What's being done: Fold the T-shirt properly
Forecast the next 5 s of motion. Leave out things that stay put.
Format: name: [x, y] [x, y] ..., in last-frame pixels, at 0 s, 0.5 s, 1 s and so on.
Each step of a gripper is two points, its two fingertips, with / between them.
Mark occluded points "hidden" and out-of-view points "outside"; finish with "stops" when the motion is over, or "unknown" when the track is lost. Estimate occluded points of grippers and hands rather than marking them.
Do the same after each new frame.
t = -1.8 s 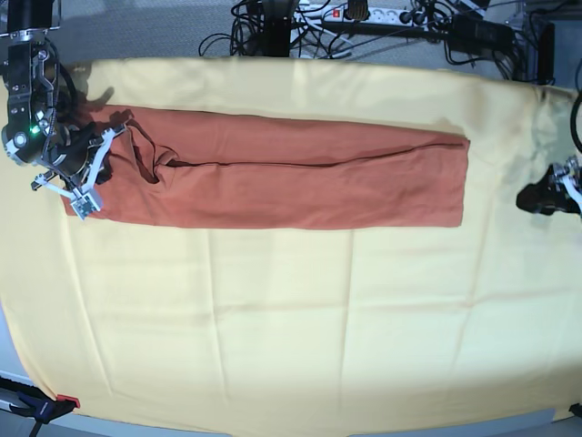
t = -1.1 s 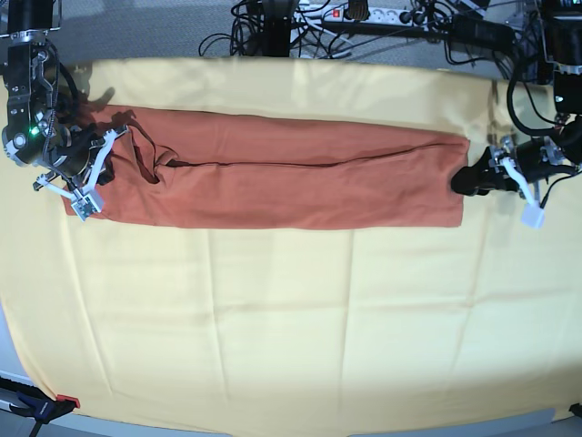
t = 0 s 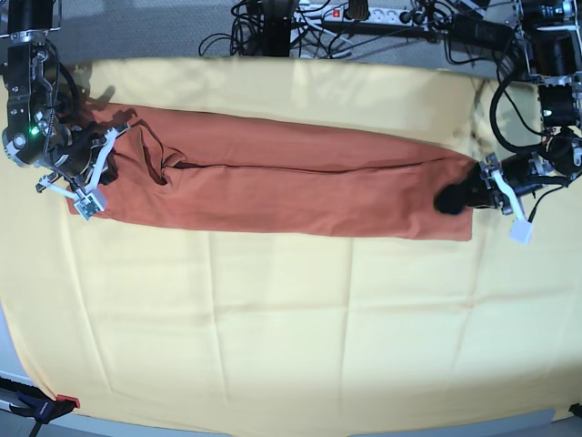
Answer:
rust-red T-shirt: [268, 177] [243, 174] [218, 172] [206, 171] [203, 171] [203, 171] [203, 171] [203, 171] [203, 171] [200, 172] [184, 178]
robot's left gripper: [440, 208]/[439, 208] [420, 218]/[418, 217] [323, 204]/[322, 202] [274, 202]/[268, 196] [268, 216]/[253, 200] [239, 199]/[225, 181] [307, 230]/[306, 230] [365, 208]/[365, 208] [384, 210]/[384, 209] stops
robot's right gripper: [121, 182]/[119, 182] [121, 184]/[120, 185] [121, 184]/[120, 185] [122, 184]/[121, 185] [122, 184]/[121, 185] [122, 184]/[121, 185] [121, 187]/[120, 188] [74, 213]/[46, 216] [76, 169]/[59, 163] [119, 162]/[103, 161] [100, 178]/[98, 178]

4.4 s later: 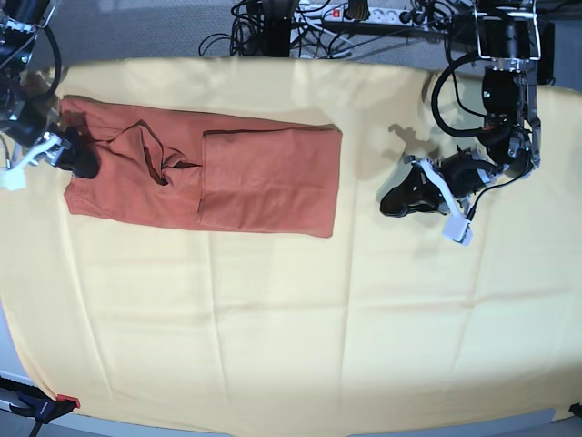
rust-red T-shirt: [203, 171] [187, 177] [172, 183] [156, 189] [185, 186] [185, 186] [193, 187] [193, 187] [193, 187] [199, 188] [200, 189]
robot's left gripper: [384, 210]/[384, 209] [384, 210]/[384, 209] [384, 210]/[384, 209] [384, 210]/[384, 209] [384, 210]/[383, 209] [384, 209]/[383, 209] [385, 208]/[385, 207] [384, 204]/[384, 203] [383, 198]/[383, 198] stops
robot's right gripper: [103, 164]/[88, 160] [106, 168]/[104, 168] [48, 210]/[46, 210] [87, 221]/[84, 222] [196, 214]/[193, 216] [285, 168]/[260, 201] [216, 243]/[182, 271] [246, 229]/[214, 259] [237, 246]/[236, 248] [261, 252]/[259, 253] [282, 232]/[253, 261]

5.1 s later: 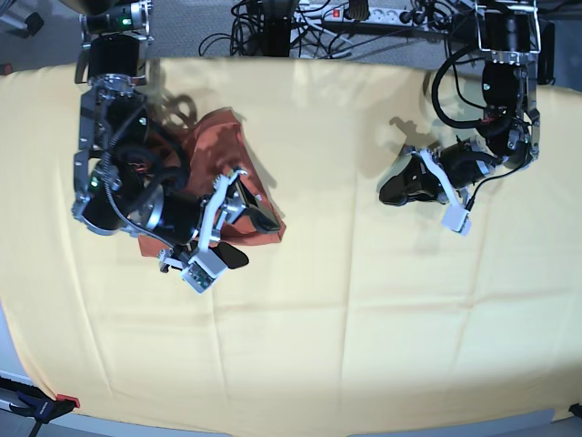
robot's left gripper: [383, 198]/[383, 198] [385, 199]/[385, 198] [386, 199]/[386, 198] [386, 199]/[386, 198] [386, 198]/[386, 198] [382, 201]/[382, 201] [338, 180]/[338, 179] [264, 105]/[264, 104] [241, 121]/[241, 120] [215, 120]/[215, 119] [229, 145]/[229, 145]
robot's right gripper: [281, 226]/[253, 259] [240, 136]/[217, 175] [227, 121]/[203, 156] [220, 135]/[218, 139] [251, 131]/[250, 134] [269, 142]/[249, 175] [185, 249]/[184, 250] [192, 276]/[191, 277] [184, 256]/[183, 257] [179, 254]/[178, 255] [171, 236]/[170, 236]

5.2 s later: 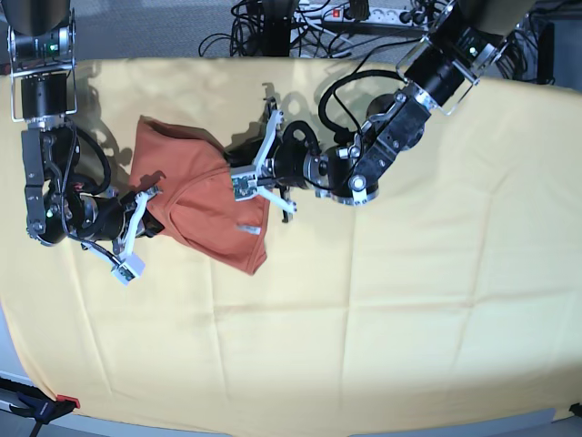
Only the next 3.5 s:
rust-red T-shirt: [201, 192] [199, 204] [196, 205] [204, 202] stops
robot's left gripper: [234, 162]/[234, 161] [249, 224]/[248, 224] [260, 263]/[260, 263] [319, 274]/[319, 274] [364, 254]/[364, 254] [386, 170]/[386, 170] [426, 77]/[425, 76] outside
robot's right gripper: [169, 217]/[169, 218] [166, 171]/[165, 172] [117, 197]/[116, 198] [149, 171]/[148, 171] [156, 162]/[155, 163] [117, 152]/[116, 152] [101, 55]/[100, 55] outside

